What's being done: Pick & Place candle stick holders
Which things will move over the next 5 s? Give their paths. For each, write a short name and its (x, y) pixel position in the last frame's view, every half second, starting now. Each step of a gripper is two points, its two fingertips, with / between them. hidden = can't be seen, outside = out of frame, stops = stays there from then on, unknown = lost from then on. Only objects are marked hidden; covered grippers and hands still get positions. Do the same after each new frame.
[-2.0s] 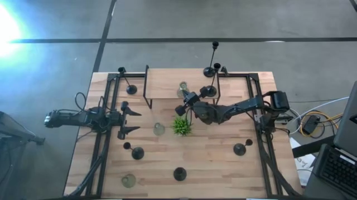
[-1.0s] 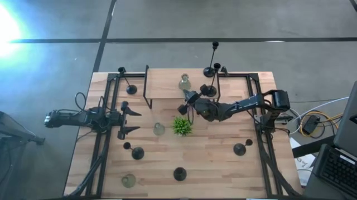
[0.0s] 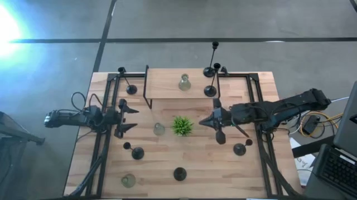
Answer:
clear glass vase: (185, 82) (185, 82) (185, 82) (185, 82) (185, 82) (185, 82) (185, 82) (185, 82) (185, 82) (188, 78) (189, 75)
robot's left gripper: (140, 113)/(139, 124) (139, 108)/(138, 119) (136, 107)/(134, 119) (142, 105)/(142, 117) (155, 103)/(157, 114) (169, 98)/(170, 101) (179, 91)/(179, 91) (183, 85)/(183, 85) (183, 81)/(183, 81) (187, 78)/(187, 78) (187, 75)/(187, 75)
robot's right gripper: (200, 123)/(200, 123) (200, 122)/(200, 122) (200, 119)/(200, 119) (205, 115)/(205, 115) (212, 112)/(212, 111) (215, 109)/(215, 109) (215, 106)/(215, 106) (224, 103)/(224, 103) (227, 103)/(227, 103) stops

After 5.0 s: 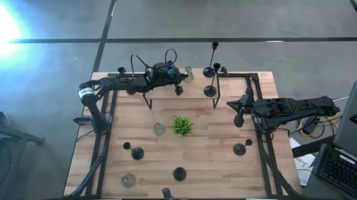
robot's left gripper: (187, 75)/(187, 75) (187, 73)/(187, 73) (187, 71)/(187, 71) (183, 81)/(183, 81) (163, 100)/(163, 100) (150, 113)/(150, 113) (147, 119)/(147, 121) (148, 121)/(148, 127) (151, 122)/(150, 130) (155, 122)/(154, 130) (160, 123)/(158, 131)

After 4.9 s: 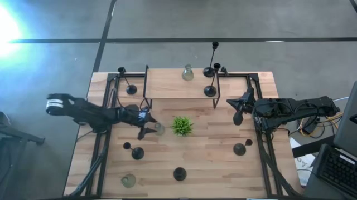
clear glass vase: (159, 129) (159, 129) (159, 129) (161, 127) (163, 115) (168, 95) (171, 79) (175, 74) stops
robot's left gripper: (159, 123)/(158, 131) (162, 125)/(160, 133) (163, 126)/(162, 130) (166, 124)/(165, 128) (166, 108)/(167, 112) (171, 88)/(173, 92) (172, 73)/(175, 76) (174, 67)/(177, 71) stops

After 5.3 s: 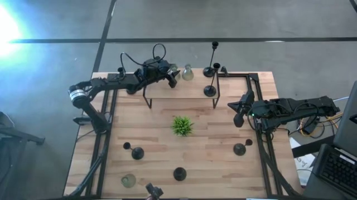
robot's left gripper: (174, 65)/(179, 70) (173, 63)/(177, 69) (174, 63)/(178, 69) (176, 63)/(180, 69) (177, 62)/(181, 68) (175, 57)/(179, 63) (158, 81)/(159, 90) (134, 100)/(135, 108) (123, 115)/(125, 120) (117, 129)/(119, 134) (118, 137)/(118, 142)

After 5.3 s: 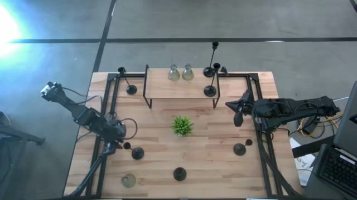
black candlestick holder: (134, 151) (134, 151) (134, 151) (134, 151) (136, 139) (140, 109) (144, 82) (150, 66) (150, 61) stops
robot's left gripper: (123, 143)/(122, 148) (130, 143)/(127, 148) (133, 146)/(130, 151) (135, 147)/(131, 152) (137, 144)/(137, 145) (139, 109)/(140, 110) (142, 76)/(143, 76) (148, 56)/(149, 56) (149, 54)/(149, 55) (147, 52)/(148, 52) (151, 54)/(151, 54)

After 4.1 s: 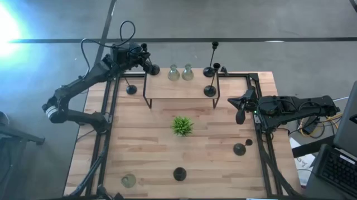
robot's left gripper: (148, 54)/(148, 54) (149, 52)/(149, 53) (150, 54)/(151, 54) (150, 54)/(151, 54) (150, 54)/(152, 56) (149, 53)/(153, 56) (147, 52)/(152, 56) (145, 52)/(151, 57) (146, 54)/(152, 59) (136, 61)/(142, 66) (130, 96)/(132, 103)

